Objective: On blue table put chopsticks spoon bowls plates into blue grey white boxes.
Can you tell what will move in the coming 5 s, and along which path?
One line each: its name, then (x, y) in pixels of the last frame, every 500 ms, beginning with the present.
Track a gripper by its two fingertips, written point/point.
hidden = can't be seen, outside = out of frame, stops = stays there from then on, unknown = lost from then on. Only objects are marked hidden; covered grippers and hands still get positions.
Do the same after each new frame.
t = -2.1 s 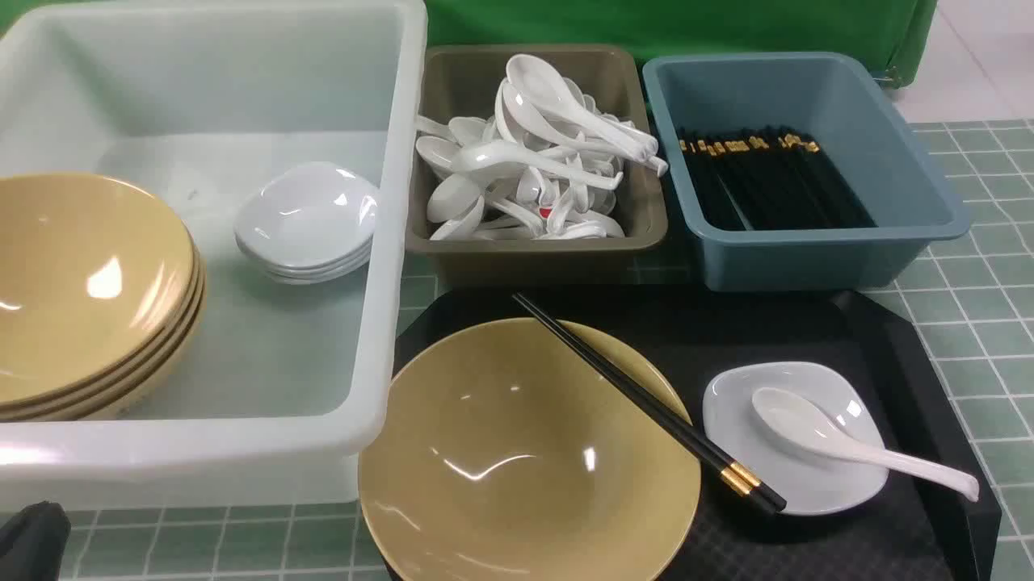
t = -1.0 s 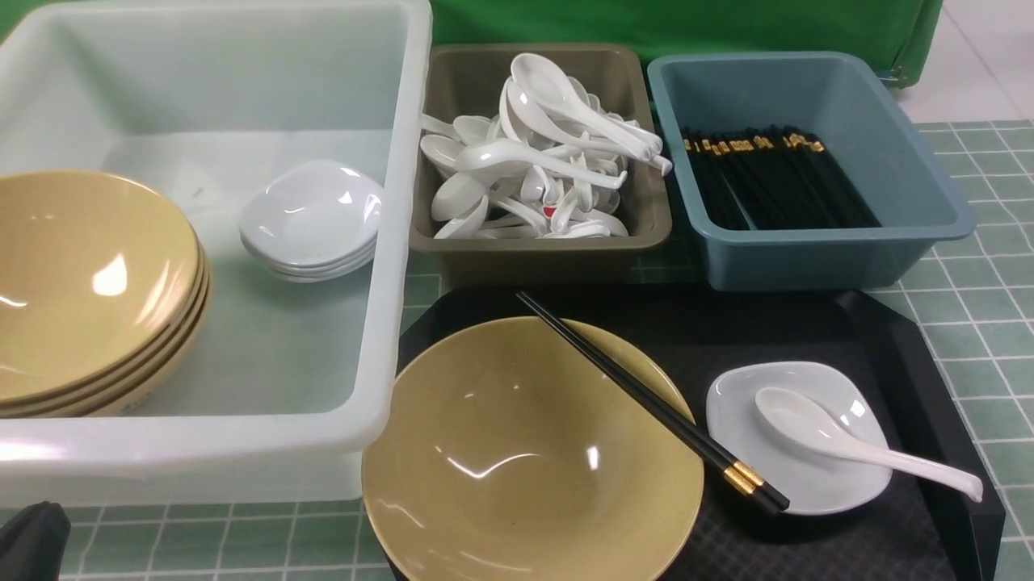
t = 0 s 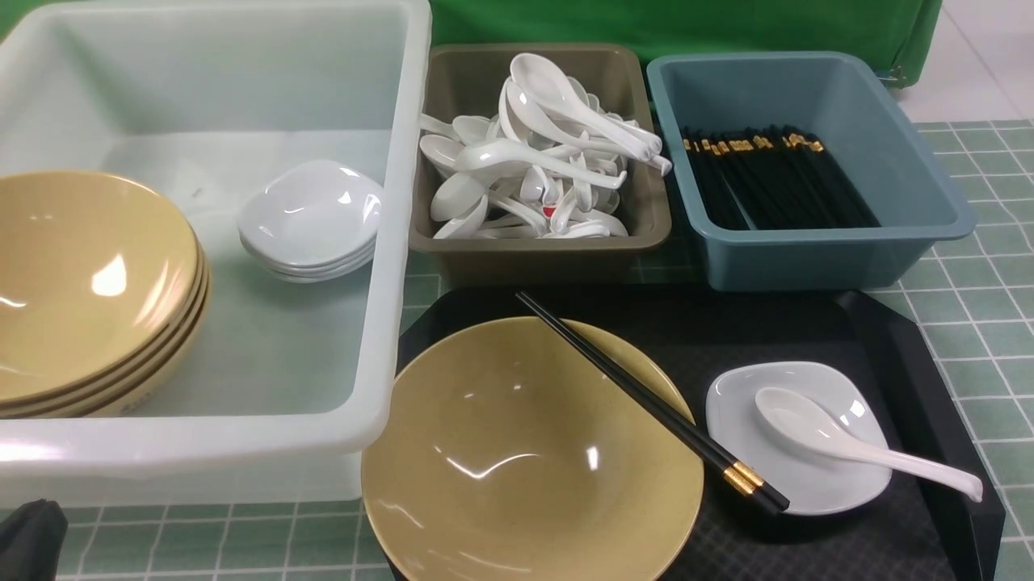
black chopsticks with gold bands: (653, 403) (653, 403) (653, 403) (653, 403) (653, 403) (653, 403) (683, 306) (733, 142) (760, 150) (772, 181) (772, 181)
robot's left gripper: (46, 522)/(46, 522) (93, 482)/(93, 482) (35, 416)/(35, 416) (40, 357)/(40, 357) (363, 325)/(363, 325) (386, 341)/(386, 341) (384, 340)/(384, 340) (476, 133)/(476, 133) (558, 32)/(558, 32) (526, 56)/(526, 56) (590, 233)/(590, 233)
robot's right gripper: outside outside outside (1015, 342)/(1019, 339) (672, 344)/(677, 336) (591, 408)/(628, 355) (600, 402)/(613, 384) (652, 127)/(667, 115) (742, 50)/(760, 49) (792, 175)/(854, 148) (831, 452)/(873, 409)

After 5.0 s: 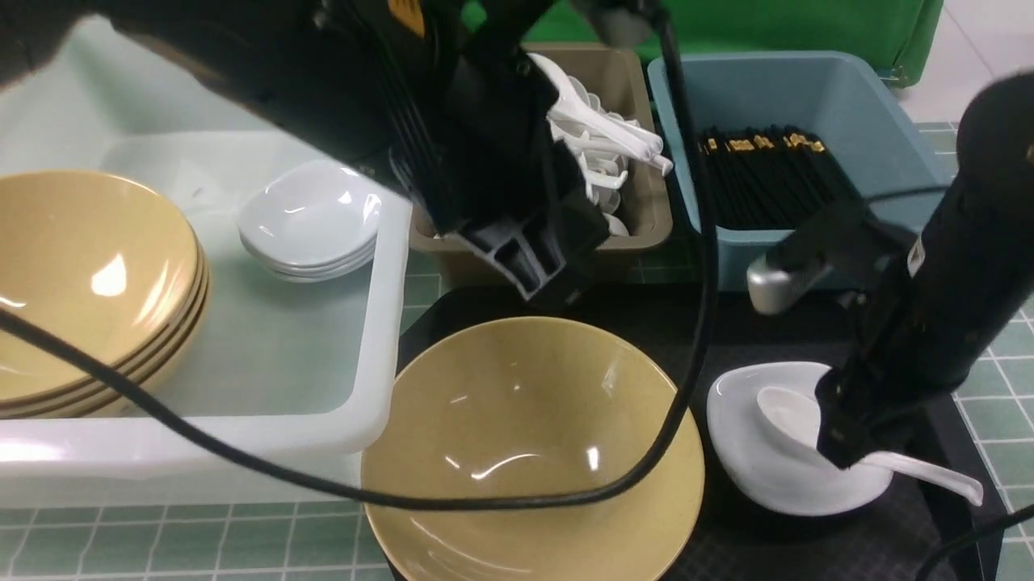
white soup spoon: (860, 441) (827, 322) (795, 203) (688, 74) (579, 76) (564, 116) (564, 116) (564, 116) (564, 116) hidden hidden
large tan bowl: (532, 455) (532, 455) (532, 455) (532, 455) (532, 455) (532, 455) (551, 450) (582, 441) (469, 368) (139, 200) (43, 219)
robot's left gripper: (590, 233)/(590, 233) (563, 322)/(563, 322) (462, 253)/(462, 253) (305, 306)/(305, 306) (337, 330)/(337, 330) (416, 231)/(439, 246) (526, 284)/(558, 343) (526, 387)/(540, 409) (460, 227)/(462, 228) outside outside
robot's right gripper: (831, 452)/(873, 409) (794, 473)/(831, 436) (793, 415)/(822, 390) (615, 11)/(653, 2) outside outside (790, 109)/(793, 105) (820, 180)/(823, 177) (695, 204)/(697, 198) (455, 265)/(457, 256) (464, 260)/(466, 250)

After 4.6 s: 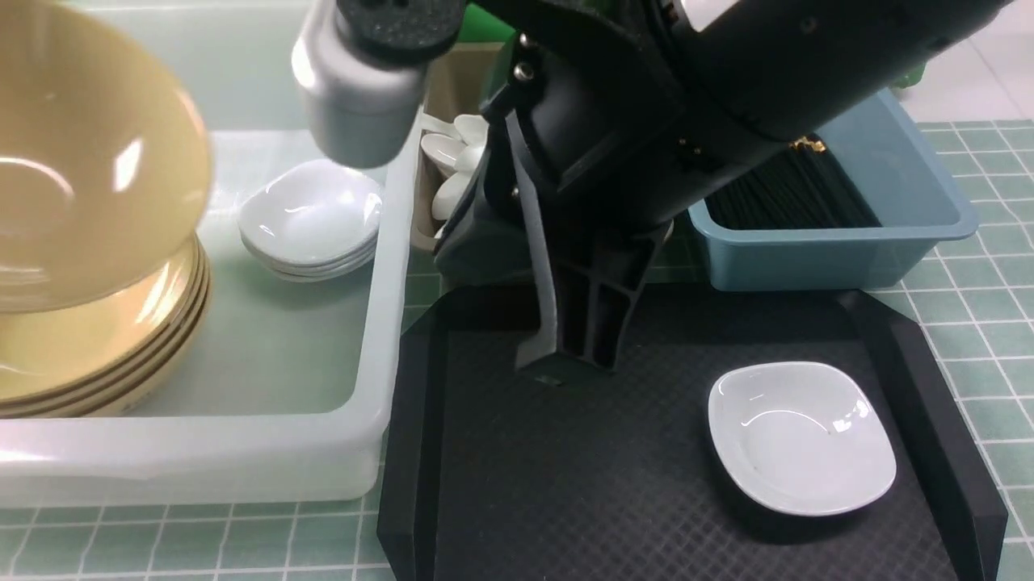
large tan bowl: (52, 155) (40, 242) (40, 274) stops
small white dish: (800, 437) (800, 437) (800, 437) (800, 437) (800, 437) (683, 292) (538, 130) (265, 66) (316, 180) (309, 200) (309, 213)
robot's left gripper: outside outside outside (462, 220)/(527, 240) (702, 350)/(759, 379) (748, 399)/(754, 403) (463, 36)/(466, 37) (211, 27)/(214, 27) (266, 141)/(268, 141) (236, 166)/(269, 164) (117, 14)/(139, 17)
robot's right gripper: (457, 266)/(459, 257) (463, 260)/(465, 250) (498, 228)/(500, 219) (827, 178)/(832, 172) (1004, 350)/(1008, 342) (989, 347)/(994, 340) (769, 147)/(774, 139) (516, 159)/(520, 150) (549, 129)/(553, 120) (551, 125)/(555, 116) (656, 183)/(661, 174)

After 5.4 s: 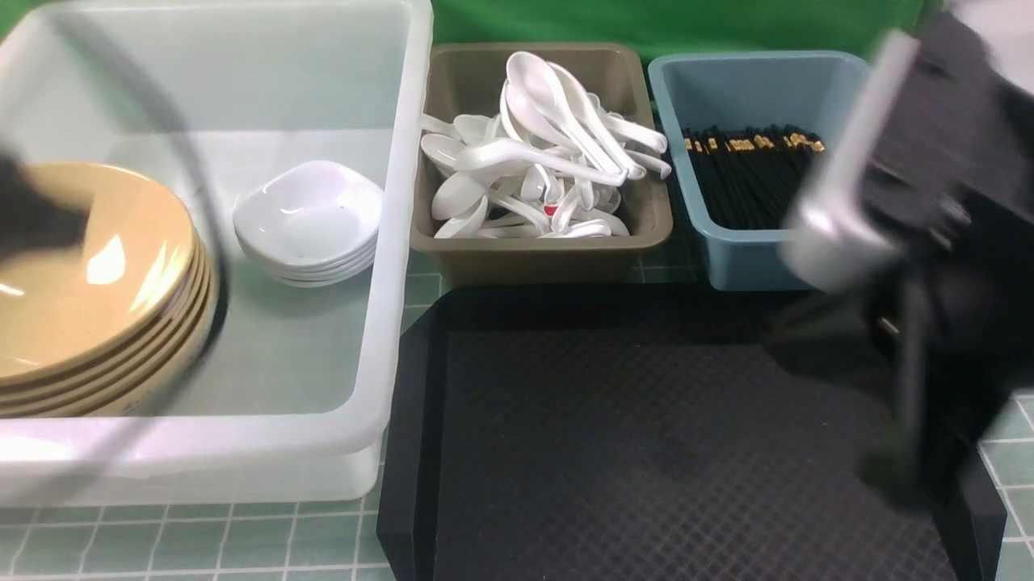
robot's left gripper: (58, 226)/(59, 226) outside outside outside outside outside outside outside (34, 499)/(34, 499) (51, 522)/(51, 522) (51, 522)/(51, 522)
robot's right gripper: (773, 345)/(777, 337) (851, 392)/(855, 381) (867, 358)/(872, 344) (880, 361)/(887, 344) outside outside stops

